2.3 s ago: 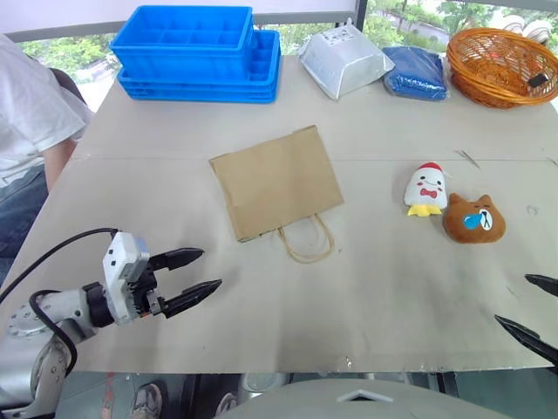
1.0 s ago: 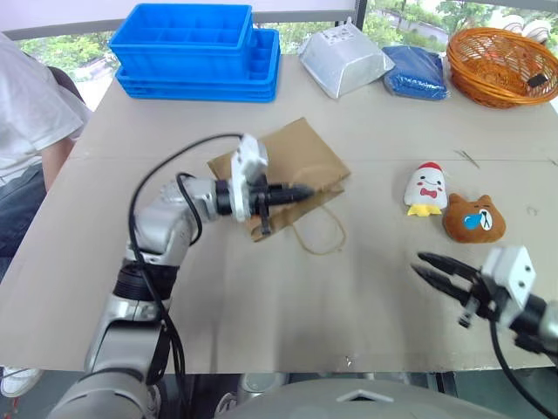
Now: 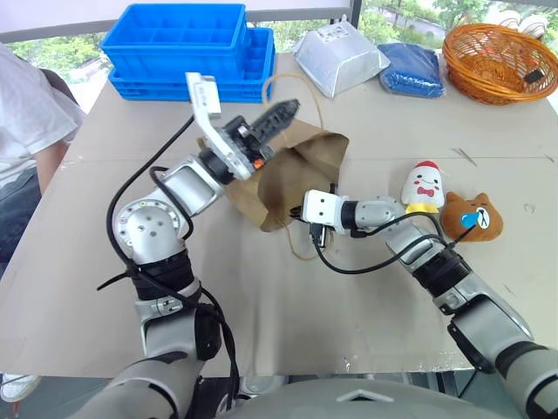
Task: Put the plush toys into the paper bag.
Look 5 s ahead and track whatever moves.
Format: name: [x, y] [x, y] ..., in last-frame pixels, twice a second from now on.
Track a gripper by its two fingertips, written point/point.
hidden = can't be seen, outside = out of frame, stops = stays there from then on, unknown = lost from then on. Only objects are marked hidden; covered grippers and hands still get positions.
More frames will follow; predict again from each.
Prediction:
brown paper bag: [281, 173] [276, 171] [279, 169] [284, 169] [289, 168] [289, 167] [271, 179] [274, 181] [273, 180] [271, 179] [262, 178]
white chicken plush toy: [424, 188] [424, 188] [417, 171] [408, 150] [399, 128] [316, 180] [307, 188] [314, 182] [312, 181] [311, 180] hidden
brown bear plush toy: [472, 218] [472, 218] [473, 218] [474, 219] [474, 219] [476, 220] [488, 228] [492, 228] [472, 195] [453, 163] [342, 166]
left gripper: [296, 100]/[299, 104] [294, 106]/[297, 110] [302, 113]/[305, 116] [307, 116]/[310, 119] [312, 120]/[315, 122] [321, 120]/[323, 123] [314, 134]/[316, 136] [309, 132]/[310, 135] [309, 130]/[311, 134] [309, 129]/[311, 132] [308, 123]/[310, 127]
right gripper: [295, 192]/[289, 213] [323, 174]/[319, 188] [348, 161]/[344, 171] [371, 151]/[366, 157] [393, 141]/[389, 143] [320, 177]/[316, 189] [330, 165]/[315, 189] [467, 146]/[430, 174] [464, 152]/[441, 171] [461, 158]/[452, 168] [348, 164]/[345, 174]

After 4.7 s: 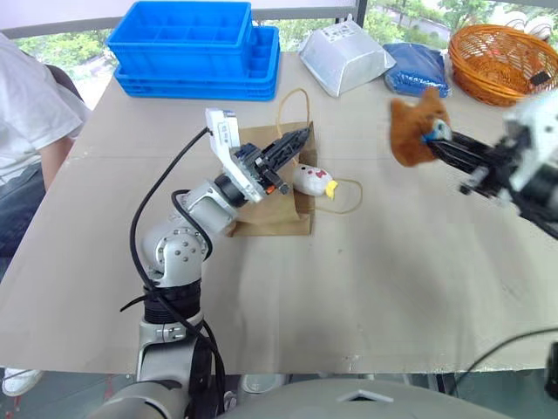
brown paper bag: [271, 179] [256, 178] [239, 195] [236, 195] [233, 195] [244, 183] [258, 175] [254, 175] [262, 173] [297, 165] [301, 168]
white chicken plush toy: [310, 180] hidden hidden hidden hidden hidden [261, 165] [256, 161] [271, 163] [316, 160] [324, 171]
brown bear plush toy: [420, 129] [289, 191] hidden hidden [257, 210] [264, 177] [266, 166] hidden hidden [287, 175] [285, 185]
left gripper: [308, 127]/[310, 131] [308, 120]/[310, 124] [298, 146]/[300, 149] [286, 152]/[288, 156] [275, 159]/[276, 162] [251, 106]/[254, 110] [255, 89]/[259, 94] [266, 116]/[268, 121] [263, 116]/[266, 120] [273, 86]/[275, 90] [276, 94]/[283, 117]
right gripper: [433, 133]/[425, 142] [290, 185]/[291, 196] [270, 196]/[272, 232] [301, 197]/[299, 219] [332, 198]/[327, 205] [342, 131]/[338, 136] [347, 126]/[344, 130] [330, 140]/[326, 144] [313, 112]/[309, 117] [335, 81]/[330, 87] [362, 127]/[340, 156]

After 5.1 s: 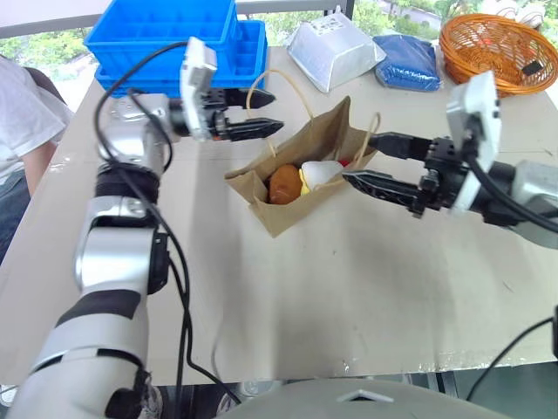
brown paper bag: [301, 169] [321, 170] [353, 220] [352, 227] [343, 216] [331, 204] [319, 192] [309, 179] [304, 171] [306, 179] [299, 191]
white chicken plush toy: [324, 175] [340, 180] hidden hidden [350, 212] [342, 205] [334, 197] [331, 182] [328, 169] [329, 180] [328, 206]
brown bear plush toy: [285, 187] [300, 190] hidden hidden [316, 228] [309, 221] [301, 213] [296, 195] [293, 176] [290, 185] [282, 205]
left gripper: [276, 98]/[284, 125] [238, 152]/[244, 174] [252, 167]/[258, 193] [272, 185]/[275, 220] [270, 192]/[278, 230] [266, 200]/[288, 236] [262, 207]/[298, 243] [258, 203]/[297, 228] [261, 197]/[285, 208] [263, 201]/[282, 216] [247, 196]/[262, 236]
right gripper: [367, 140]/[342, 175] [405, 123]/[388, 162] [400, 210]/[395, 216] [374, 164]/[371, 173] [305, 112]/[302, 121] [286, 104]/[283, 113] [267, 96]/[263, 104] [277, 93]/[272, 113] [339, 75]/[324, 110] [438, 32]/[404, 51] [402, 167]/[379, 209]

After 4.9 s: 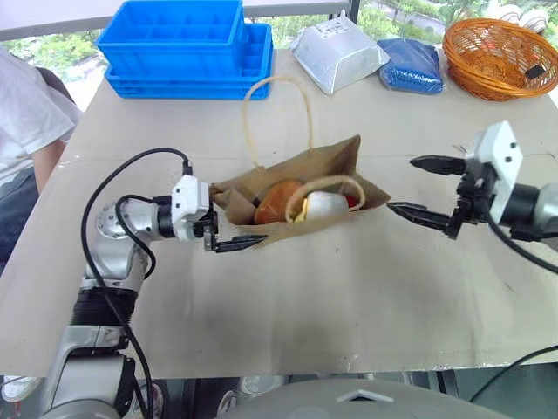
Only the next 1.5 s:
brown paper bag: [301, 193] [307, 179] [317, 165] [324, 159]
left gripper: [253, 197]/[268, 236] [251, 181]/[263, 207] [257, 163]/[265, 172] [265, 157]/[271, 160]
right gripper: [410, 161]/[386, 204] [403, 165]/[387, 194] [404, 163]/[396, 176] [412, 164]/[409, 171]

